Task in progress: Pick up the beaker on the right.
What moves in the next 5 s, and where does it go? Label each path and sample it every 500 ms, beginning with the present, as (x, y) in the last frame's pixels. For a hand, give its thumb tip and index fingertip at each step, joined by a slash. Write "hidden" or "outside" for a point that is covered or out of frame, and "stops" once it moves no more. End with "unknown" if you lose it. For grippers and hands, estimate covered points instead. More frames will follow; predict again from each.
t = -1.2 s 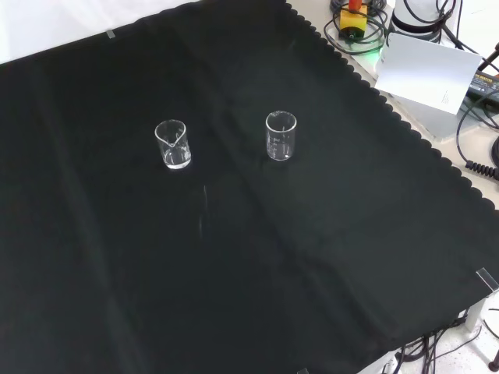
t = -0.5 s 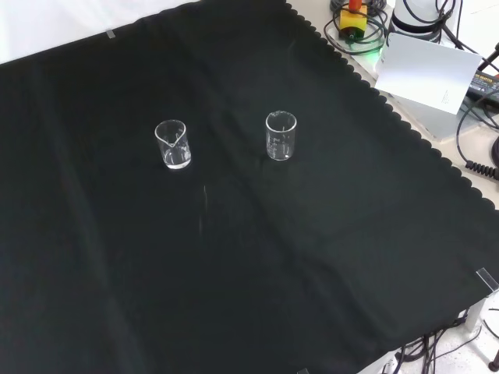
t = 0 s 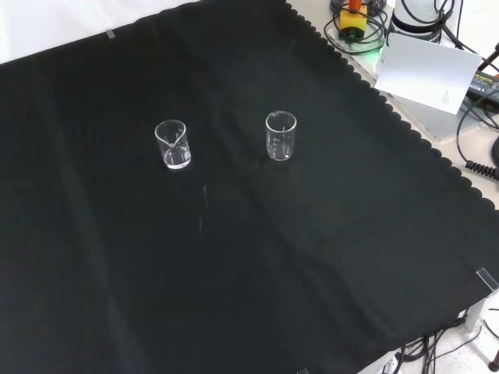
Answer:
white and black robot hand: outside outside (213, 26)/(163, 17) (205, 47)/(152, 38) (197, 68)/(142, 58) (194, 89)/(138, 80) (197, 109)/(142, 104) (196, 123)/(143, 121) (195, 131)/(142, 132) (195, 137)/(143, 138) (196, 142)/(144, 145)

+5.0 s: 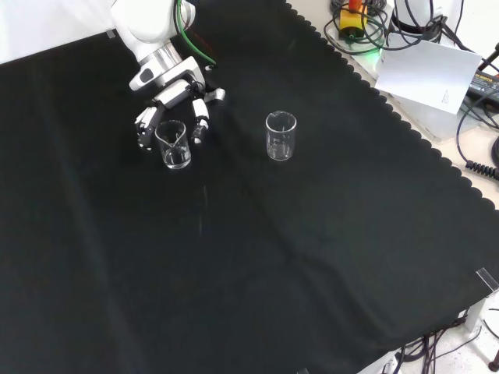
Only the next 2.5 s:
white and black robot hand: (196, 142)/(144, 145) (196, 144)/(143, 146) (195, 144)/(142, 147) (195, 146)/(145, 149) (193, 149)/(151, 152) (196, 142)/(153, 143)

